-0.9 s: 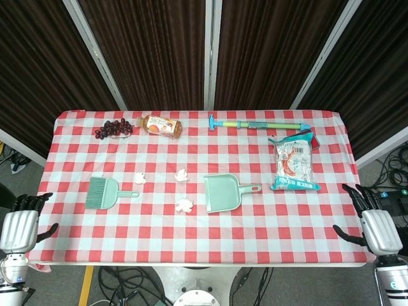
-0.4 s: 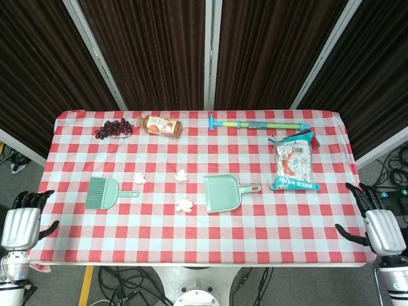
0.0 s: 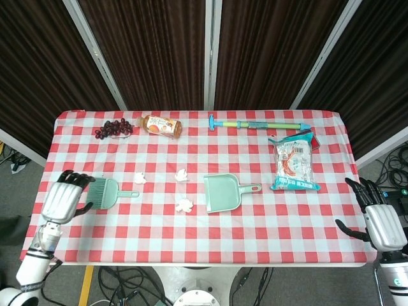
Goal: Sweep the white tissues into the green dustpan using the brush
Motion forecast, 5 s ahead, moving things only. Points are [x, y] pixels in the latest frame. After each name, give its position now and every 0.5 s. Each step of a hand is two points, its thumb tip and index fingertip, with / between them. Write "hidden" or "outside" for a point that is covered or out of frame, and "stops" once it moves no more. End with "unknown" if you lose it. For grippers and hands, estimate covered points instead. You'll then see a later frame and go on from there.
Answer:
green hand brush: [108, 193] [108, 193] [108, 193] [108, 193] [109, 192] [110, 192] [110, 193] [109, 194] [109, 193] [109, 184] [122, 176]
green dustpan: [228, 192] [228, 192] [228, 192] [228, 192] [228, 192] [228, 192] [228, 192] [228, 192] [226, 193] [224, 187] [220, 182]
left robot hand: [92, 204]/[94, 180] [123, 201]/[129, 179] [125, 201]/[130, 180] [126, 200]/[131, 181] [125, 198]/[130, 180] [125, 196]/[128, 181] [124, 196]/[126, 183] [123, 196]/[125, 184] [123, 195]/[125, 183] [121, 184]/[122, 173] [134, 173]/[135, 162]
right robot hand: [337, 221]/[346, 179] [339, 219]/[348, 178] [339, 220]/[349, 179] [340, 221]/[350, 180] [329, 216]/[331, 178] [294, 204]/[288, 177] [264, 195]/[256, 177] [253, 194]/[246, 178] [248, 193]/[242, 179] [247, 190]/[240, 173] [240, 184]/[235, 168]

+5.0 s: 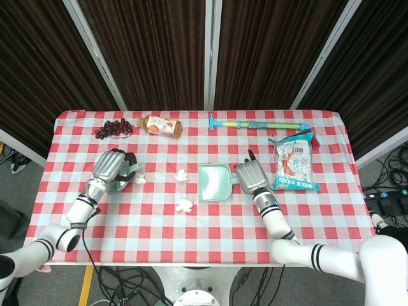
green hand brush: [122, 176] [154, 178] [180, 187] [188, 187] [167, 193] [172, 200] [178, 198] [178, 191] [162, 182] [145, 181] [146, 184]
green dustpan: [220, 182] [212, 183] [205, 184] [205, 185] [211, 193] [205, 199] [193, 200] [190, 198] [196, 194] stops
crumpled white tissue: [140, 178] hidden hidden [191, 196] [199, 202] [195, 209] [192, 210] [193, 207] [199, 204] stops
crumpled white tissue: [182, 175] [182, 175] hidden hidden [201, 189] [195, 194] hidden [188, 188] [193, 185] stops
left robot hand: [134, 173]/[135, 162] [166, 177]/[167, 166] [190, 184]/[192, 173] [196, 183]/[198, 173] [177, 190]/[178, 180] [182, 197]/[182, 186] [188, 194]/[188, 183] [186, 187]/[186, 177] [171, 179]/[171, 168] [155, 179]/[157, 165] [133, 180]/[137, 158]
right robot hand: [240, 184]/[235, 168] [230, 184]/[226, 169] [222, 185]/[218, 170] [222, 185]/[217, 171] [229, 191]/[224, 177] [222, 196]/[217, 182] [214, 202]/[208, 184] [213, 201]/[206, 182] [219, 198]/[214, 180] [227, 203]/[216, 167] [255, 193]/[248, 155]

